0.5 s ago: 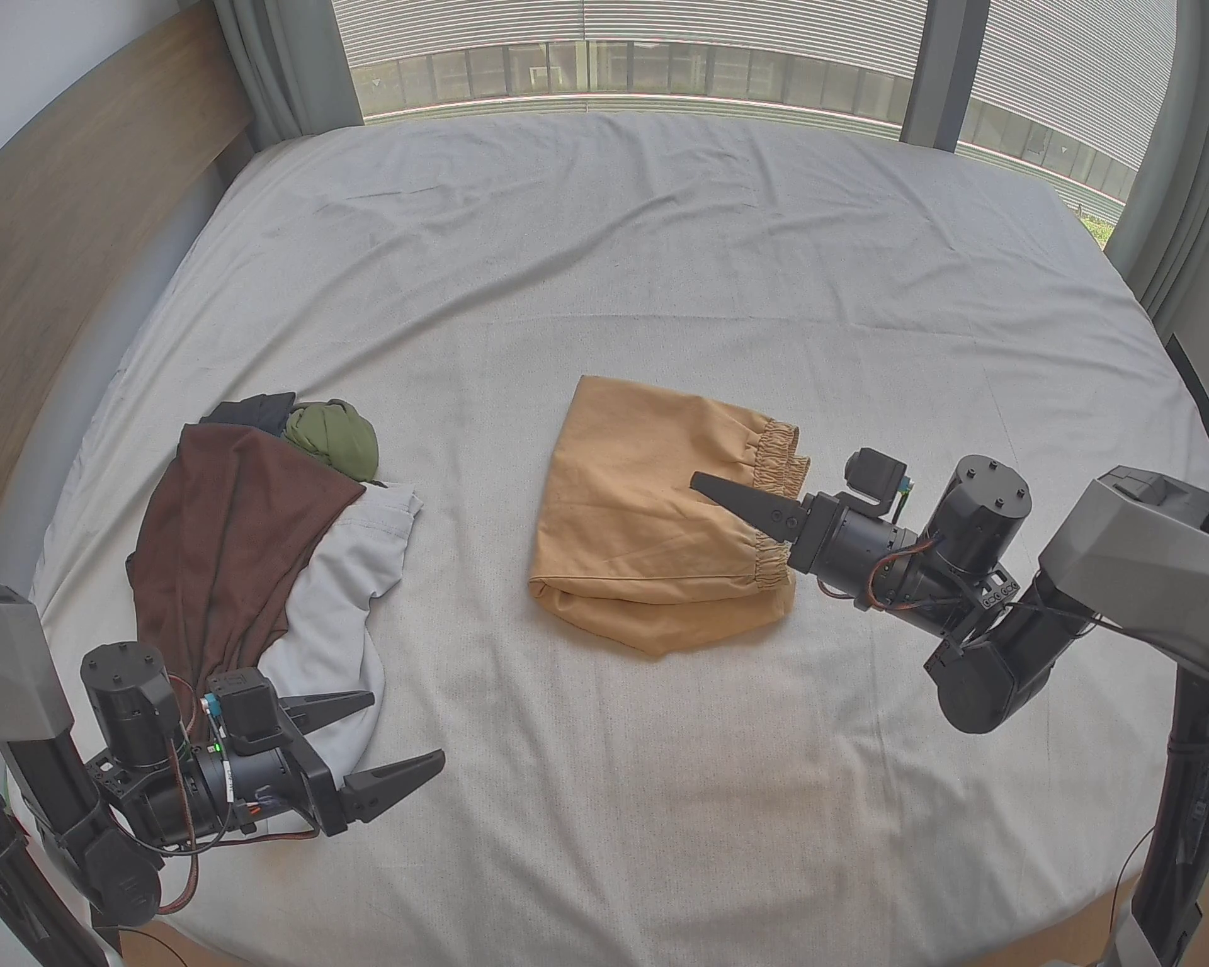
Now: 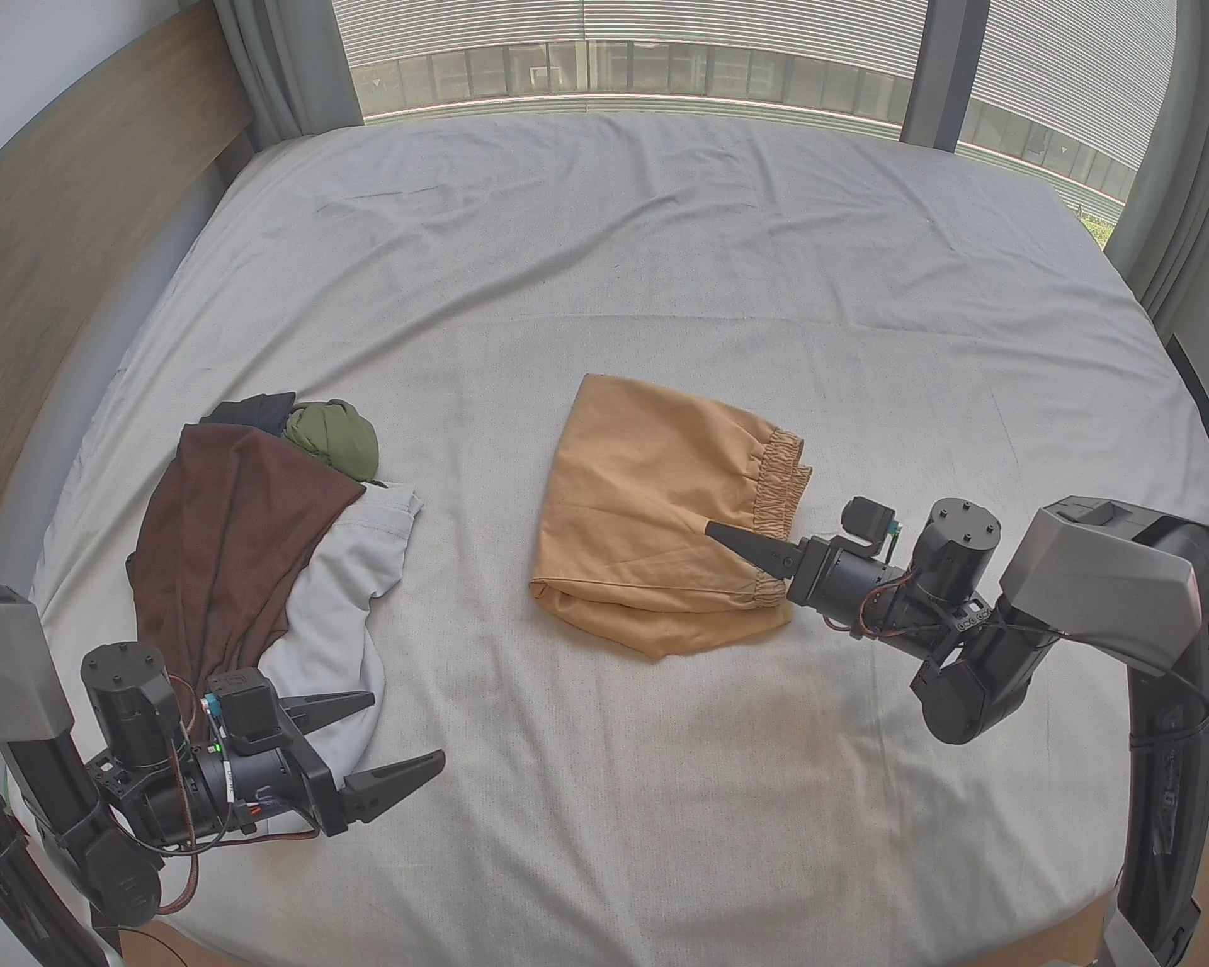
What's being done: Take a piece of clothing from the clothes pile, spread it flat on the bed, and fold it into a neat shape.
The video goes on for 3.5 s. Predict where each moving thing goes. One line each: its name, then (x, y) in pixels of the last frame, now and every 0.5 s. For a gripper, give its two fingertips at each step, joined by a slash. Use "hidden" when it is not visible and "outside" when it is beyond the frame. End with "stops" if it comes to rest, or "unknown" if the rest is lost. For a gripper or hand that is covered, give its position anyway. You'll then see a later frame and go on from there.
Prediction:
robot's left gripper: (372, 696)/(439, 756) (372, 695)/(438, 755) (347, 646)/(411, 711) (253, 706)/(274, 798) (177, 869)/outside (89, 812)/(124, 922) (65, 786)/(118, 867) (60, 803)/(143, 864)
robot's right gripper: (712, 521)/(742, 531) (713, 543)/(746, 549) (848, 523)/(869, 511) (1050, 548)/(1039, 501) (1139, 738)/(1125, 648) (1139, 832)/(1186, 744) (1147, 799)/outside (1142, 805)/(1205, 761)

